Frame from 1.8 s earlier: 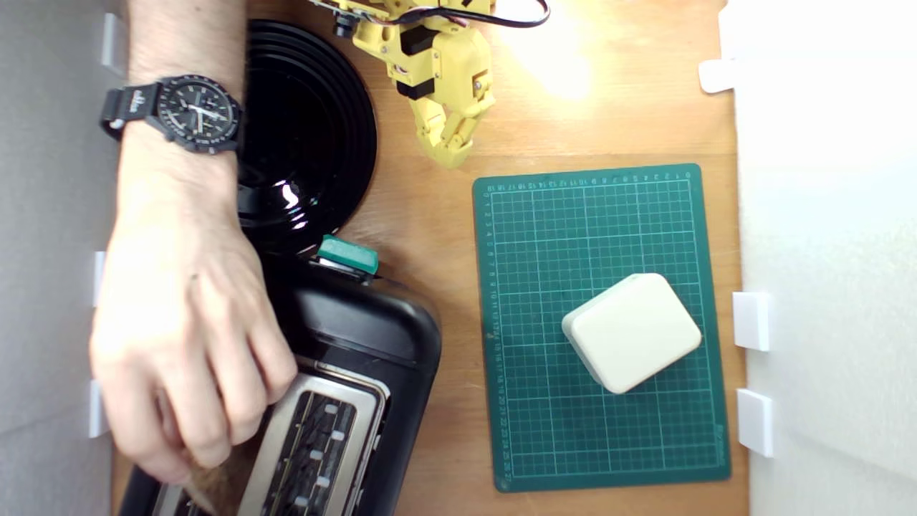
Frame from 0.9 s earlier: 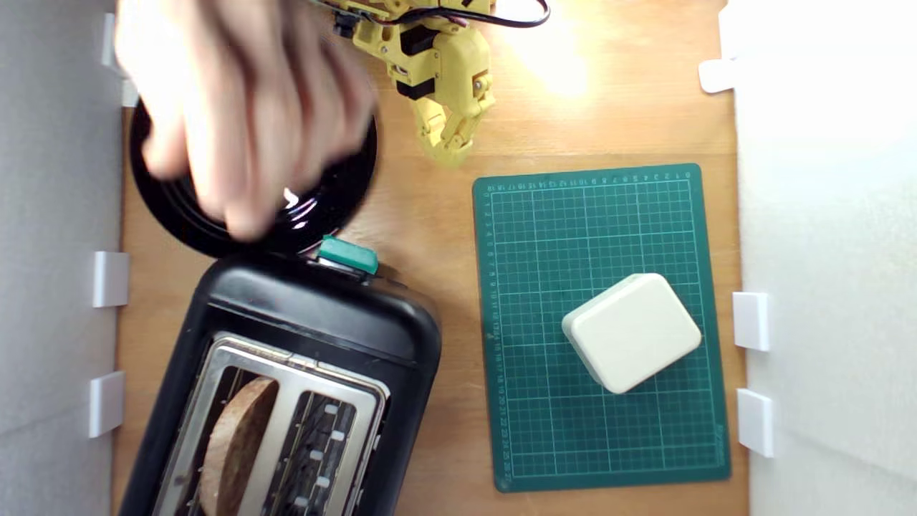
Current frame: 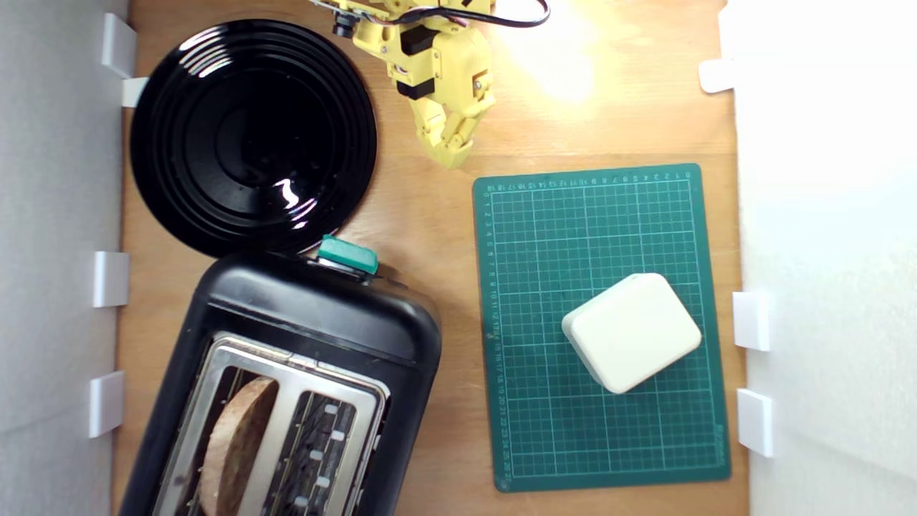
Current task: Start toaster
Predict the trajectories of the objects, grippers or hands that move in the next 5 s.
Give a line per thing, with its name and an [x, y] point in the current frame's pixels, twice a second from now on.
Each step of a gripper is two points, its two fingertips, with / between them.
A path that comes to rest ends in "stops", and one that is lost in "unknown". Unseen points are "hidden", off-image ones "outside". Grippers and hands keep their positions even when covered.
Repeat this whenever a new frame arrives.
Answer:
yellow robot gripper: [444, 163]/[454, 163] [444, 163]/[454, 163] [439, 156]/[450, 158] [420, 161]/[433, 165] [395, 182]/[409, 186] [381, 224]/[396, 228] [362, 241]/[376, 245] [342, 258]/[356, 262] stops

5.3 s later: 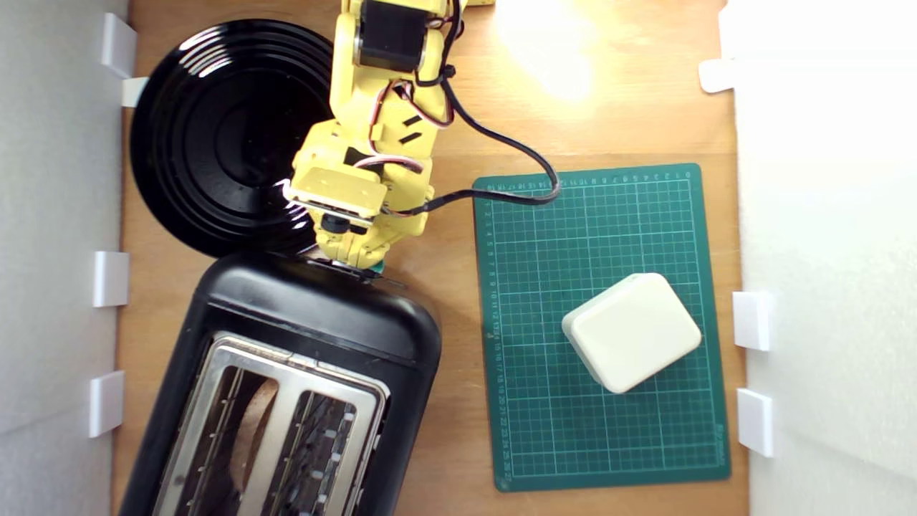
yellow robot gripper: [345, 262]/[360, 267] [349, 263]/[363, 267] [351, 264]/[365, 267] [351, 265]/[365, 268] [351, 265]/[365, 269] [351, 265]/[365, 269] [352, 265]/[365, 269] [353, 266]/[365, 270] [353, 268]/[366, 272] [354, 270]/[367, 275] [380, 264]/[391, 267]

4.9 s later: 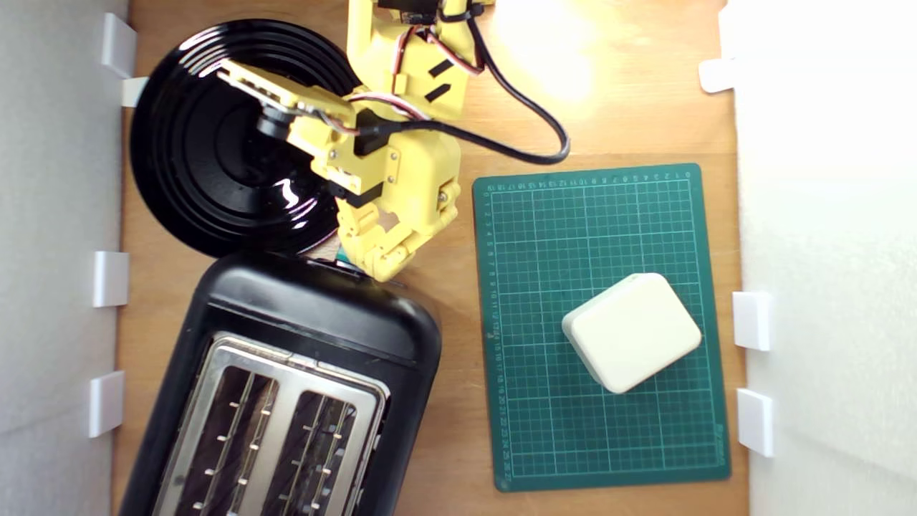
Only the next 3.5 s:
yellow robot gripper: [371, 274]/[383, 278] [414, 224]/[426, 225] [431, 178]/[443, 178] [432, 179]/[443, 180] [438, 171]/[448, 171] stops

